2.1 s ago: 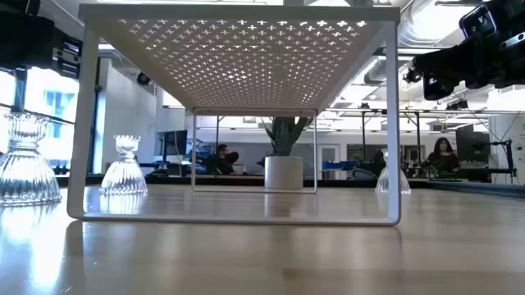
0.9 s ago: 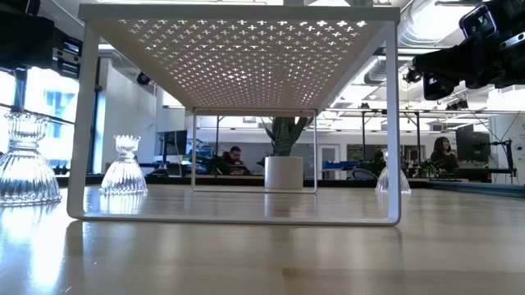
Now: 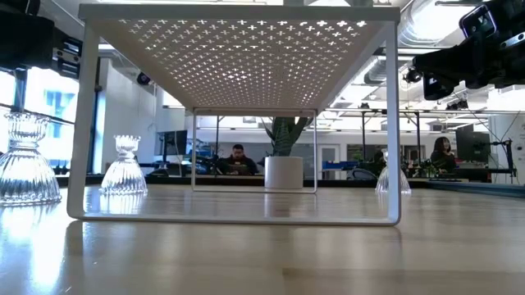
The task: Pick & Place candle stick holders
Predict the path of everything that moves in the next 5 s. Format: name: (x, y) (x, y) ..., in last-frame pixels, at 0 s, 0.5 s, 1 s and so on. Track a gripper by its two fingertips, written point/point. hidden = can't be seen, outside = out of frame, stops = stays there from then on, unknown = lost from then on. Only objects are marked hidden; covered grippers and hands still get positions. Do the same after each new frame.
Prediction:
robot's left gripper: (58, 29)/(58, 29) (60, 21)/(60, 21) (97, 35)/(96, 35) outside outside outside outside outside outside outside outside
robot's right gripper: (412, 62)/(412, 62) (412, 62)/(412, 62) (411, 39)/(411, 39) outside outside outside outside outside (391, 33)/(391, 40) (389, 95)/(392, 95) (381, 105)/(381, 107)

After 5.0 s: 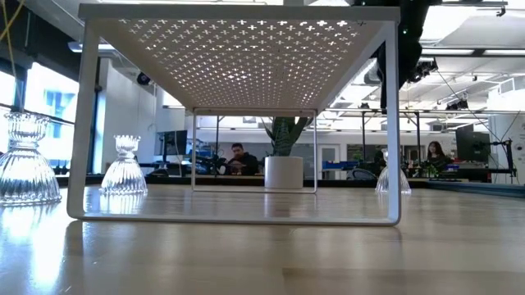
robot's right gripper: (382, 107)/(382, 109) (393, 115)/(392, 117) (383, 116)/(384, 115) (384, 117)/(384, 118) (391, 127)/(390, 127) (392, 127)/(389, 127) (400, 133)/(395, 133) (405, 136)/(400, 137) (383, 132)/(380, 131) (387, 135)/(383, 134) (388, 136)/(384, 135)

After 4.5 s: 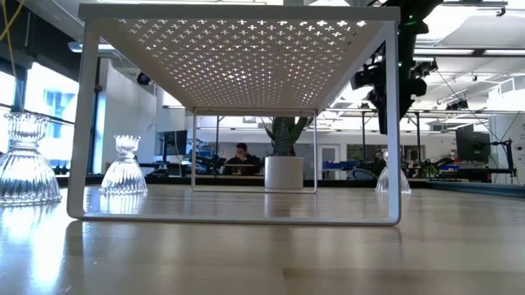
ribbed clear glass candlestick holder: (393, 173) (393, 173) (394, 173) (395, 173) (397, 174) (398, 174) hidden hidden hidden hidden (305, 1)
robot's right gripper: (387, 135)/(383, 134) (388, 136)/(384, 135) (400, 150)/(395, 148) (391, 151)/(387, 148) (394, 154)/(390, 152) (399, 163)/(396, 160) (401, 155)/(400, 154) (388, 74)/(388, 74) outside outside outside

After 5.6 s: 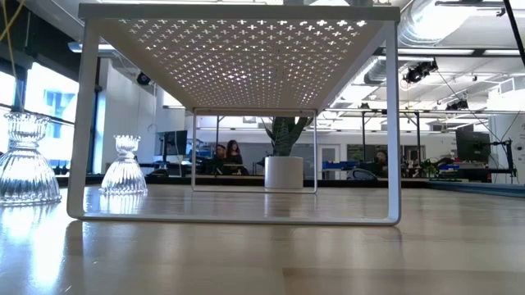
ribbed clear glass candlestick holder: hidden hidden hidden (272, 0) (266, 0) (276, 0) (273, 0) (267, 0) (263, 0) (259, 0) (258, 0)

